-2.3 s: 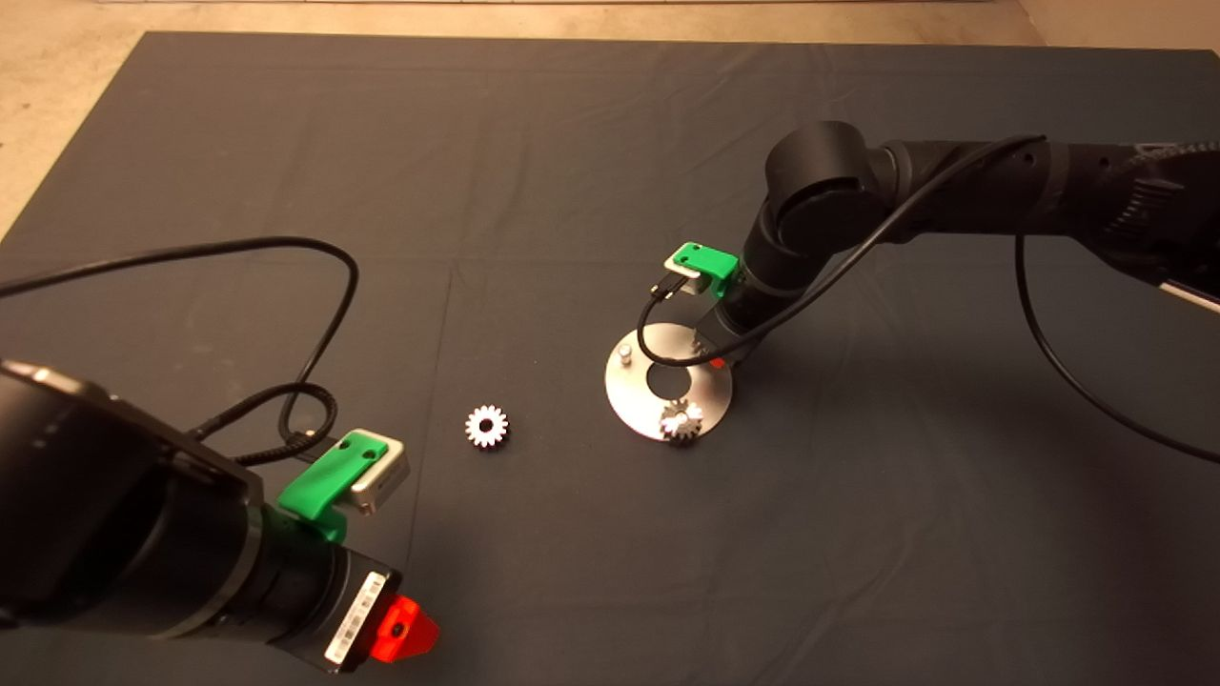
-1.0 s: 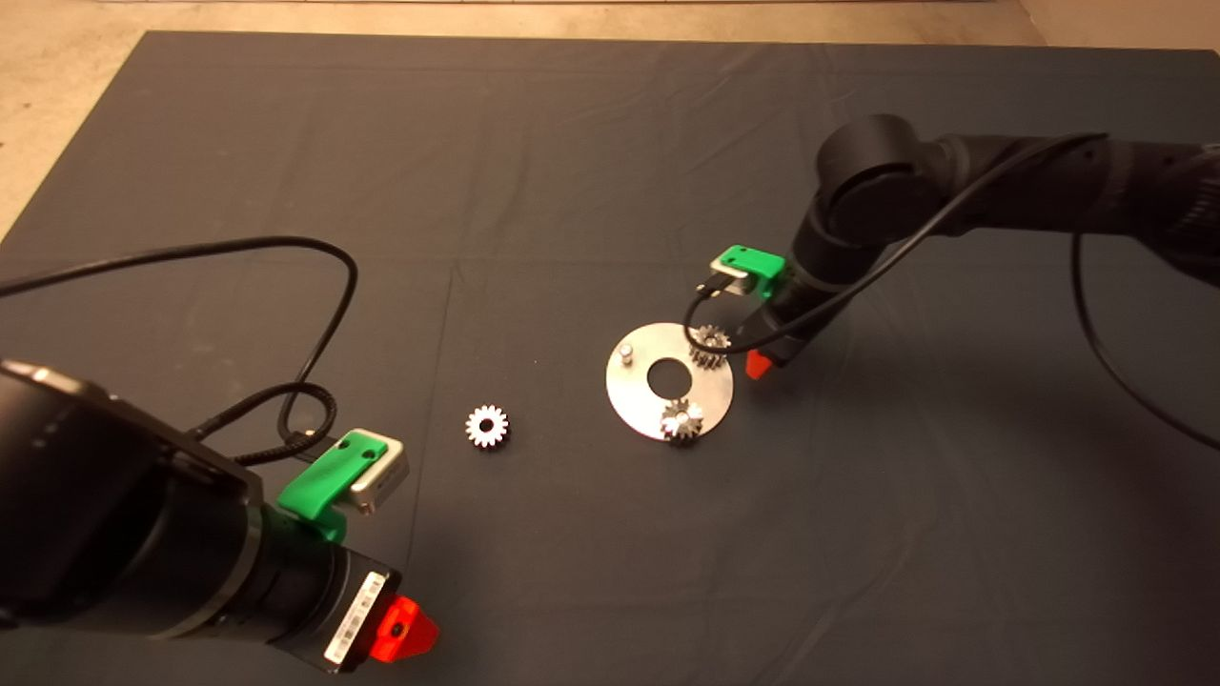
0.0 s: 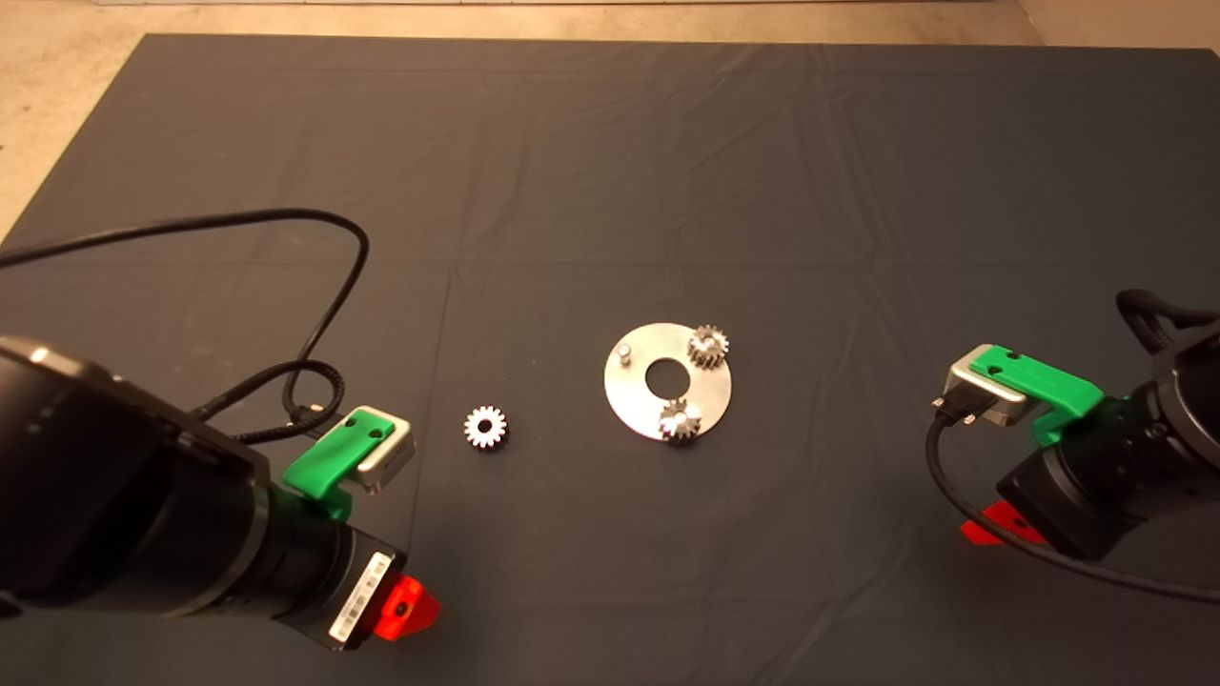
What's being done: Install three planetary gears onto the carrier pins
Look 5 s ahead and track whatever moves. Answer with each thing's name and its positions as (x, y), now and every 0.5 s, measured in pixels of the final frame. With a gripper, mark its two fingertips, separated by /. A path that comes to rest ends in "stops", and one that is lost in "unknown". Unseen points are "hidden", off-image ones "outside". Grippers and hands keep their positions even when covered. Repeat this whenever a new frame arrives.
robot's left gripper: (316, 562)/(422, 609) (340, 502)/(443, 546) (353, 446)/(452, 482) (379, 452)/(471, 486) (396, 471)/(484, 513) (396, 448)/(480, 491) (400, 431)/(479, 471) (428, 421)/(505, 461) (434, 413)/(509, 450) (439, 413)/(505, 443) (448, 415)/(505, 441)
robot's right gripper: (973, 531)/(1013, 498) (984, 528)/(1025, 497) (1016, 529)/(1059, 499) (1029, 529)/(1071, 499) (1031, 530)/(1072, 499) stops

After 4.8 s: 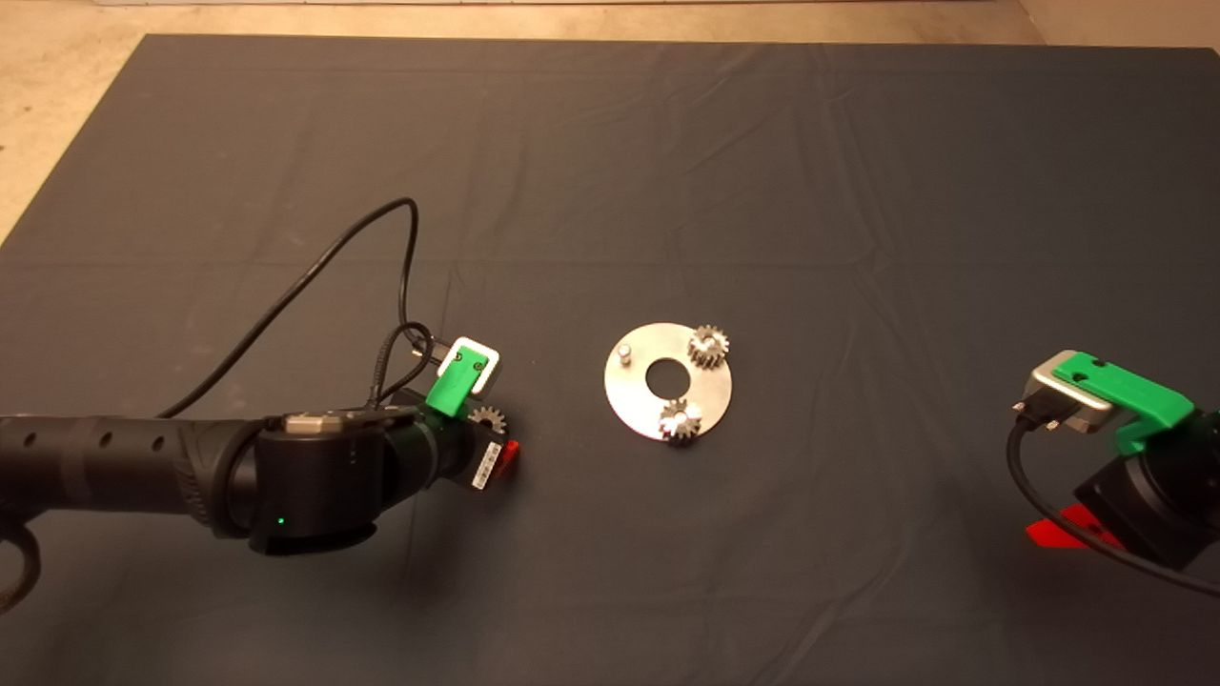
small silver gear: (486, 427) (486, 425) (485, 425) (484, 424) (491, 420) (501, 416) (523, 407) (574, 383) (613, 362) (616, 354) hidden
robot's left gripper: (446, 414)/(508, 442) (451, 417)/(503, 439) (458, 420)/(500, 438) (466, 423)/(498, 437) (470, 425)/(497, 437) (481, 436)/(505, 448) (520, 406)/(543, 420) (590, 395)/(612, 410) (594, 369)/(615, 381) (589, 335)/(610, 347) (616, 337)/(636, 350)

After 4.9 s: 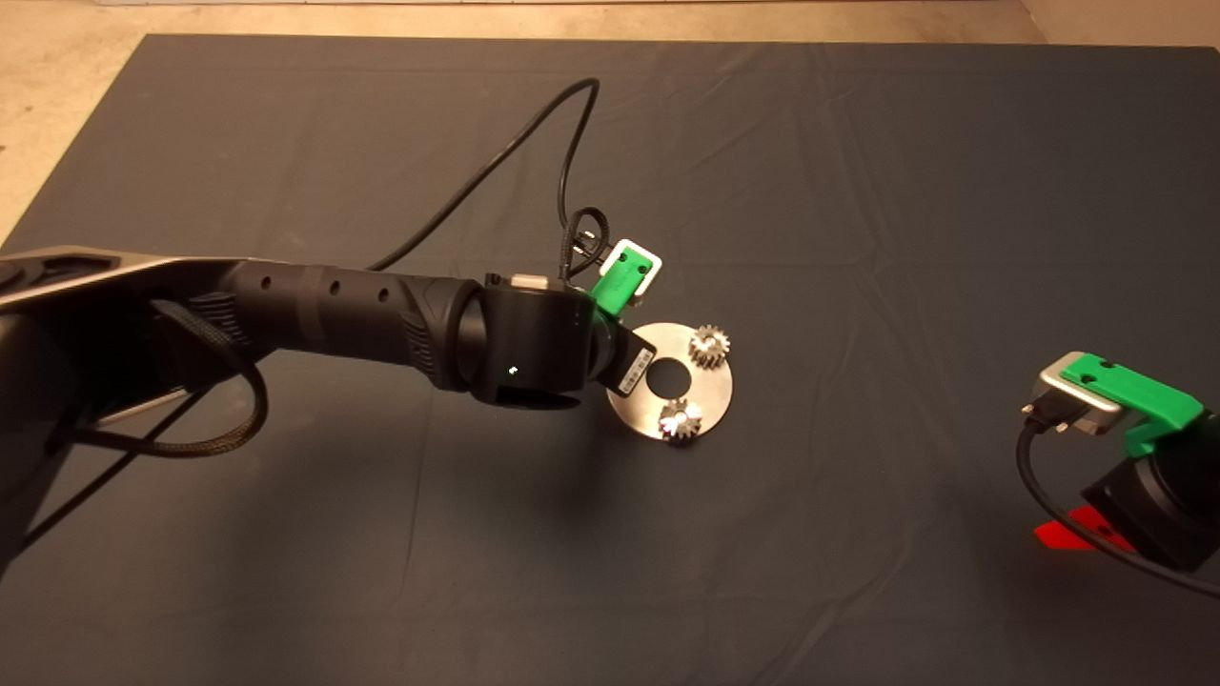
robot's left gripper: (603, 335)/(624, 347) (614, 337)/(634, 350) (615, 337)/(636, 349) (615, 333)/(636, 345) (617, 333)/(637, 344) (619, 340)/(640, 352) (618, 354)/(639, 366) (617, 355)/(638, 367) (615, 350)/(636, 362) (614, 343)/(635, 355) (613, 340)/(633, 351)

